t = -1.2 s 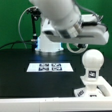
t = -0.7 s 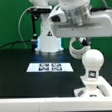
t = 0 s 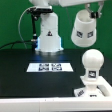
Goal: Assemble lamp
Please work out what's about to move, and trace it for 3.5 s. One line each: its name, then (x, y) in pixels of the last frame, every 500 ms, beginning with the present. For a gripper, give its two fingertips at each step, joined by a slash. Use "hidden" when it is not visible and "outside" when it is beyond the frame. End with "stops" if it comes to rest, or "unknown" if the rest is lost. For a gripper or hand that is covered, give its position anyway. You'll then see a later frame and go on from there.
white lamp hood: (84, 29) (89, 26) (101, 24) (97, 35) (93, 48) (93, 62) (92, 68) (92, 68)
gripper: (95, 18)/(96, 18) (100, 11)/(101, 10) outside (110, 7)/(111, 7) (105, 26)/(106, 26) (104, 44)/(105, 43) (95, 46)/(111, 43) (88, 34)/outside

